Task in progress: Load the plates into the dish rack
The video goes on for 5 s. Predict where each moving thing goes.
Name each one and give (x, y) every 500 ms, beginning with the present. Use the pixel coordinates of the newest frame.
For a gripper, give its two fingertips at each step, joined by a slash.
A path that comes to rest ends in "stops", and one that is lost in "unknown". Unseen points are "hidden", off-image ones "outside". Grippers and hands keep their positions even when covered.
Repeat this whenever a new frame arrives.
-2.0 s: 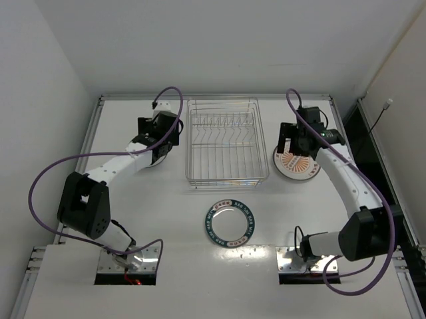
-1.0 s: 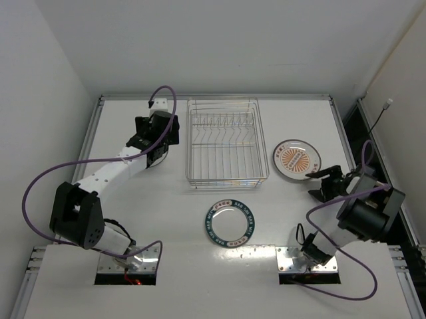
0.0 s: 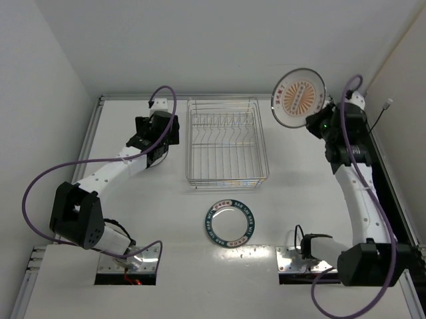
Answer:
orange sunburst plate: (298, 98) (265, 111) (255, 113) (251, 120) stops
white plate with thin dark rings: (147, 150) (147, 150) (147, 150) (147, 150) (147, 150) (146, 150) (142, 147) (184, 65) (228, 106) (237, 116) (238, 120)
robot's left gripper: (147, 135)/(169, 134) (147, 135)/(169, 134) (147, 135)/(169, 134) (147, 135)/(169, 134) (148, 145)/(170, 146) (158, 153)/(166, 154) (154, 150)/(154, 150) (192, 65)/(192, 65) (224, 96)/(224, 96) (231, 108)/(231, 108) (231, 114)/(231, 114)
robot's right gripper: (308, 118)/(308, 118) (277, 123)/(277, 123) (265, 121)/(265, 121) (255, 119)/(263, 120) (245, 176)/(259, 176) (241, 185)/(257, 184) (240, 185)/(256, 184) (251, 181)/(265, 183) (255, 180)/(268, 183) (259, 182)/(270, 186) (261, 183)/(271, 187)

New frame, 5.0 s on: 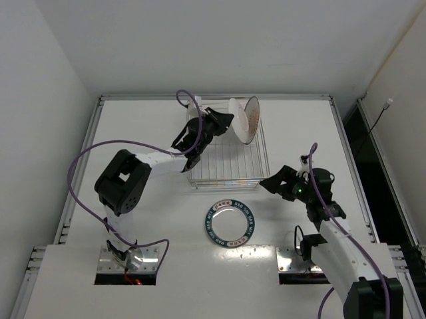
white plate with thin dark rings: (238, 120) (238, 114) (236, 117) (239, 113) (239, 116) (238, 119) (242, 147) (248, 157) stops
robot's left gripper: (232, 114)/(232, 114) (236, 106)/(236, 106) (235, 110)/(235, 110) (240, 105)/(240, 105) (239, 107)/(239, 107) (239, 111)/(239, 111) (240, 119)/(247, 117) (238, 122)/(247, 120) (255, 129)/(271, 132) (171, 129)/(192, 128) (138, 155)/(160, 150)
robot's right gripper: (261, 183)/(271, 187) (260, 184)/(270, 188) (260, 184)/(270, 189) (260, 184)/(270, 188) (259, 184)/(270, 188) (260, 183)/(270, 188) (261, 184)/(271, 189) (261, 184)/(271, 189) (264, 182)/(275, 186) (275, 150)/(281, 151) (261, 151)/(270, 151)

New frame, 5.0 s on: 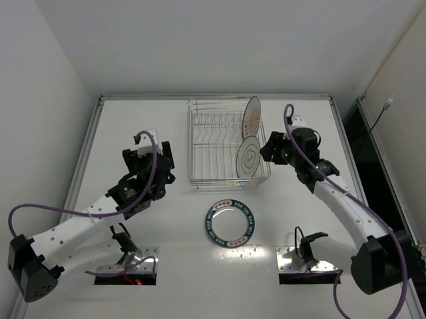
white plate with thin dark rings: (248, 157) (250, 157) (241, 133) hidden hidden (246, 122) stops
green-rimmed plate with lettering: (230, 223) (230, 223) (230, 223) (230, 223) (230, 223) (230, 223) (230, 223) (229, 223) (226, 219) (232, 199) (253, 133)
robot's left gripper: (138, 155)/(160, 150) (131, 154)/(156, 148) (133, 154)/(158, 149) (134, 154)/(159, 149) (134, 155)/(159, 149) (134, 155)/(159, 150) (130, 156)/(156, 150) (131, 156)/(156, 150) (132, 156)/(158, 150) (126, 156)/(152, 149) (123, 159)/(148, 150)
robot's right gripper: (261, 151)/(270, 151) (260, 148)/(261, 148) (256, 121)/(256, 121) (256, 93)/(256, 93) (250, 102)/(250, 102) (250, 108)/(255, 106) (257, 177)/(266, 178) (249, 223)/(257, 230) (244, 225)/(244, 225) (249, 218)/(249, 218) (272, 130)/(272, 130)

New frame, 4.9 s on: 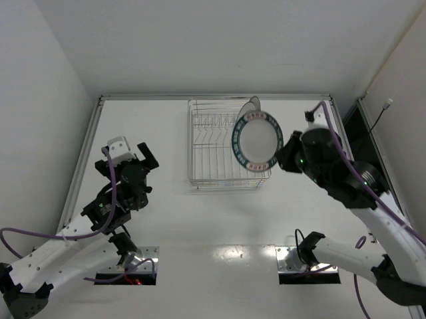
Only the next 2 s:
green-rimmed plate with lettering: (257, 141) (241, 106) (237, 114) (236, 120) (238, 123)
robot's left gripper: (119, 158)/(145, 148) (124, 158)/(150, 150) stops
robot's right gripper: (275, 154)/(275, 154) (255, 109)/(255, 109) (247, 113)/(247, 113) (238, 125)/(247, 125) (233, 162)/(255, 158)

